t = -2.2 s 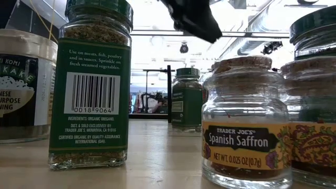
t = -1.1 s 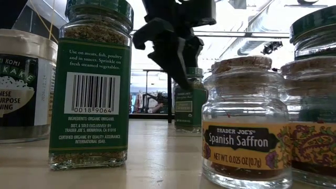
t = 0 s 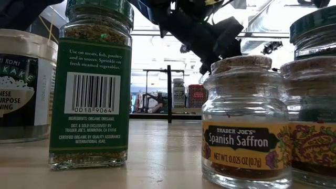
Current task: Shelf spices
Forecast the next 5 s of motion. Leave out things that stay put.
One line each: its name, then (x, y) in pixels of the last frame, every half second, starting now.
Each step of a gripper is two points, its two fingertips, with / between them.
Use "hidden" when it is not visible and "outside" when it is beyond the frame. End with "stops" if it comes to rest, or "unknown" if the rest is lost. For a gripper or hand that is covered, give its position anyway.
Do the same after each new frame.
green-labelled rosemary jar: hidden hidden hidden hidden hidden hidden (259, 69) (250, 67) hidden hidden hidden
robot's left gripper: (243, 81)/(252, 76) (232, 70)/(243, 63) (174, 20)/(186, 18) (152, 21)/(167, 16) (150, 22)/(166, 17) (150, 22)/(166, 17) (152, 23)/(167, 18) (153, 26)/(170, 21) (155, 28)/(171, 24) (160, 30)/(175, 28) (169, 39)/(183, 37)
robot's right gripper: outside (273, 39)/(271, 45) (243, 61)/(251, 71) (234, 77)/(246, 81) (243, 88)/(253, 89) (257, 84)/(260, 84) (255, 26)/(252, 29) (254, 44)/(247, 44) (257, 65)/(252, 67) (252, 60)/(247, 62) (238, 53)/(232, 53)

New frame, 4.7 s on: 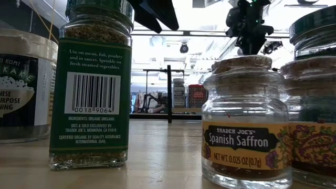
robot's left gripper: (162, 32)/(178, 30) (171, 39)/(186, 37) (172, 38)/(187, 35) (172, 37)/(187, 35) (172, 37)/(187, 35) (172, 37)/(187, 35) (173, 37)/(188, 34) (175, 29)/(191, 24) (172, 20)/(189, 15) (157, 13)/(171, 10) (140, 14)/(154, 11)
robot's right gripper: (251, 60)/(246, 62) (236, 54)/(231, 53) (245, 77)/(240, 78) (244, 84)/(239, 86) (244, 89)/(239, 91) (246, 90)/(240, 92) (247, 85)/(241, 86) (248, 60)/(240, 59) (251, 10)/(239, 14) outside outside

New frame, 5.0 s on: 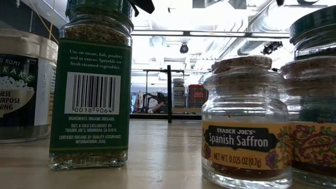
green-lidded herb jar: (323, 87) (321, 87) (310, 84) (284, 78) (264, 73) hidden hidden hidden hidden hidden hidden
robot's right gripper: outside outside/(278, 43) outside/(293, 52) (281, 15)/(258, 24) (269, 43)/(260, 47) (261, 72)/(257, 73) (254, 78)/(250, 78) (249, 81)/(246, 80) (251, 81)/(247, 80) (252, 81)/(249, 79) (253, 69)/(252, 67)

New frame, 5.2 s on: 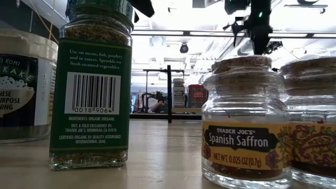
green-labelled oregano jar: (92, 84) (92, 84) (92, 84) (92, 84) (92, 84) (212, 87) (244, 88) (246, 89) (247, 87) (251, 78) hidden
furikake seasoning jar: (19, 86) (19, 86) (19, 86) (19, 86) (46, 90) (62, 93) (65, 94) stops
robot's left gripper: (139, 20)/(153, 14) (105, 11)/outside (119, 45)/(111, 17) outside outside (194, 100)/(197, 98) (197, 58)/(200, 56) (153, 27)/(156, 24) (150, 29)/(153, 26) (150, 29)/(153, 26) (150, 24)/(153, 21)
robot's right gripper: (257, 60)/(256, 58) (258, 9)/(252, 19) (281, 6)/(268, 21) (279, 5)/(267, 19) outside/(261, 13) outside/(263, 12) outside/(258, 16) outside/(223, 21) (264, 41)/(218, 56) (255, 25)/(230, 38) (262, 34)/(253, 36)

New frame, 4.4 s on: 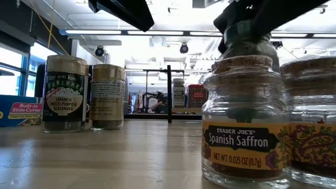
robot's left gripper: (150, 29)/(153, 26) (150, 25)/(153, 22) (150, 23)/(153, 21) stops
robot's right gripper: (252, 32)/(225, 47) (261, 24)/(249, 28) (259, 67)/(255, 67) (254, 81)/(253, 80) (250, 80)/(250, 78) (250, 75)/(249, 73) (266, 72)/(267, 73) (264, 88)/(265, 88) (260, 96)/(261, 96) (257, 95)/(257, 95) (255, 68)/(255, 68)

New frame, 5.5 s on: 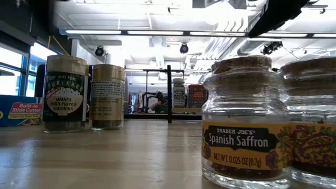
furikake seasoning jar: (65, 94) (65, 94) (67, 94) (127, 96) (188, 97) (216, 100) hidden hidden hidden hidden hidden
robot's left gripper: (51, 35)/(49, 32) (14, 80)/(1, 88) (69, 86)/(79, 91) (126, 65)/(140, 49) (204, 79)/(223, 70) (214, 87)/(231, 76) (226, 67)/(244, 55) (219, 54)/(239, 45) (187, 26)/(207, 17) (176, 28)/(196, 20) (174, 31)/(194, 23)
robot's right gripper: (249, 36)/(249, 36) (253, 40)/(253, 40) (255, 39)/(255, 39) (249, 30)/(249, 30) (251, 31)/(251, 31) (255, 40)/(255, 40) (256, 49)/(253, 53) (262, 54)/(259, 59) (261, 51)/(251, 55) (243, 62)/(228, 68) (251, 83)/(234, 86)

